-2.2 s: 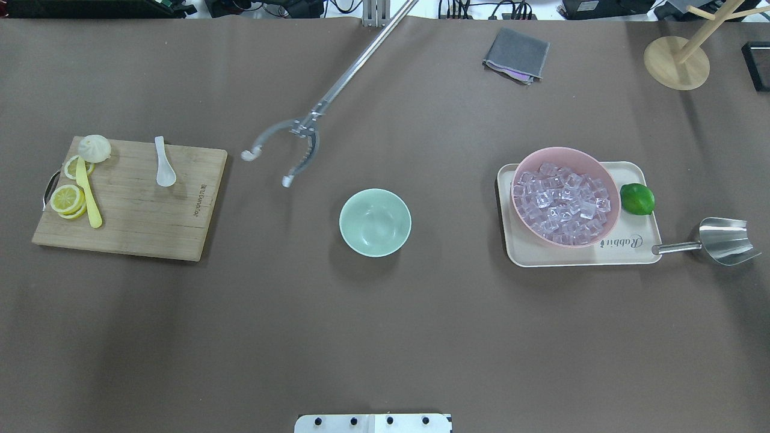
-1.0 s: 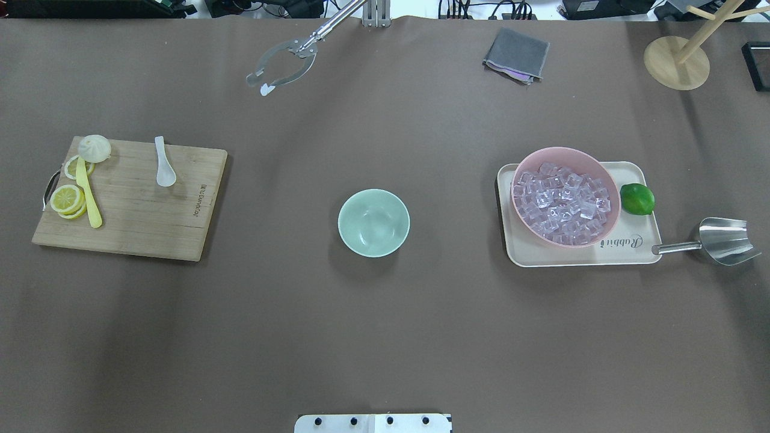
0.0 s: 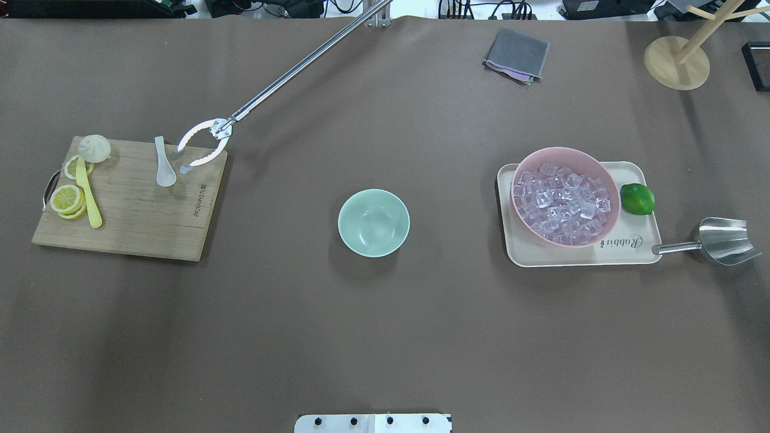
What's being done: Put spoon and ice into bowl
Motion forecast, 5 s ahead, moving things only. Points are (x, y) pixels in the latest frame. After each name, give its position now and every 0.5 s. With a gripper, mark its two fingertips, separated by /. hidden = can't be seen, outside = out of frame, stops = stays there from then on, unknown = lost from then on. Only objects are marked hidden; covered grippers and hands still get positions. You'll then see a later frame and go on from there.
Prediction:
white ceramic spoon: (165, 165) (163, 174) (160, 183) (157, 187) stops
long metal reacher tool: (262, 96) (262, 108) (262, 120) hidden hidden hidden hidden hidden hidden hidden hidden
robot's left gripper: outside outside outside outside outside outside outside (50, 143)/(97, 140) (119, 176)/(160, 170) (137, 186)/(169, 181) (143, 187)/(163, 184)
robot's right gripper: outside outside outside outside outside outside (738, 143)/outside (682, 148)/(724, 137) (640, 150)/(682, 143) (630, 153)/(673, 146) (630, 154)/(673, 147)

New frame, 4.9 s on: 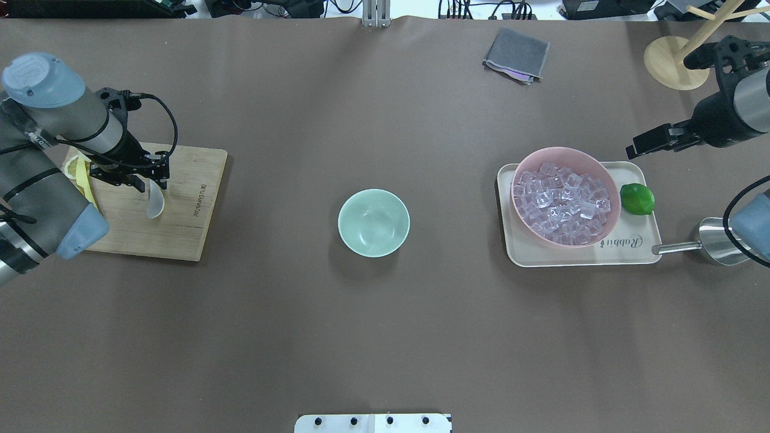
white ceramic spoon: (154, 191) (150, 192) (168, 181) (201, 164) (284, 182) (364, 200) (371, 211) (374, 216) stops
robot's left gripper: (142, 187)/(164, 184) (146, 187)/(161, 185) (157, 183)/(160, 182) (203, 158)/(206, 158) (306, 171)/(309, 171) (361, 185)/(364, 185) (354, 191)/(370, 188) (301, 168)/(344, 156) (275, 152)/(318, 141) (261, 148)/(304, 138) (259, 148)/(303, 138)
robot's right gripper: (630, 154)/(672, 147) (631, 155)/(674, 148) (631, 154)/(674, 147) (618, 153)/(661, 147) (599, 167)/(642, 159) (589, 176)/(632, 167) (584, 183)/(626, 173) (570, 195)/(608, 182) (566, 206)/(586, 191) (576, 214)/(591, 195) (580, 216)/(594, 197)

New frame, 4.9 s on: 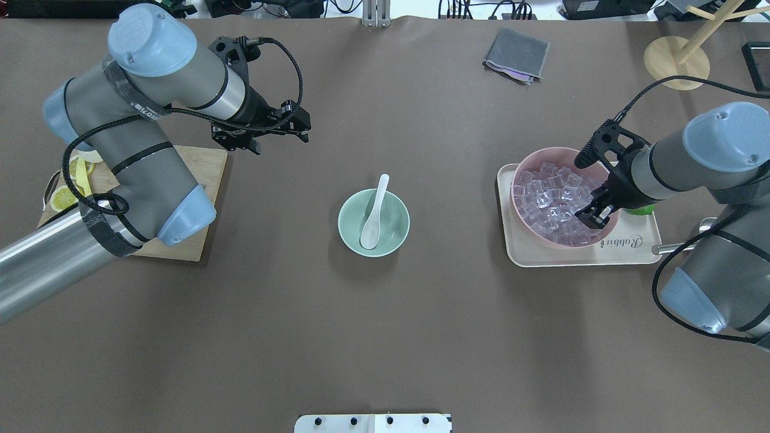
clear ice cube: (588, 219) (588, 219) (591, 216) (553, 201) (465, 199) (365, 223) (375, 236) stops
robot's left gripper: (260, 148)/(303, 138) (258, 149)/(301, 138) (259, 148)/(302, 137) (246, 131)/(289, 122) (169, 115)/(212, 112) (113, 113)/(155, 112) (106, 112)/(149, 111) (39, 103)/(81, 108) outside outside outside
robot's right gripper: (580, 215)/(594, 196) (581, 216)/(595, 198) (584, 211)/(591, 202) (575, 192)/(582, 184) (456, 193)/(466, 188) (383, 216)/(394, 212) (373, 227)/(399, 217) (469, 175)/(511, 161) (643, 136)/(682, 118) outside outside

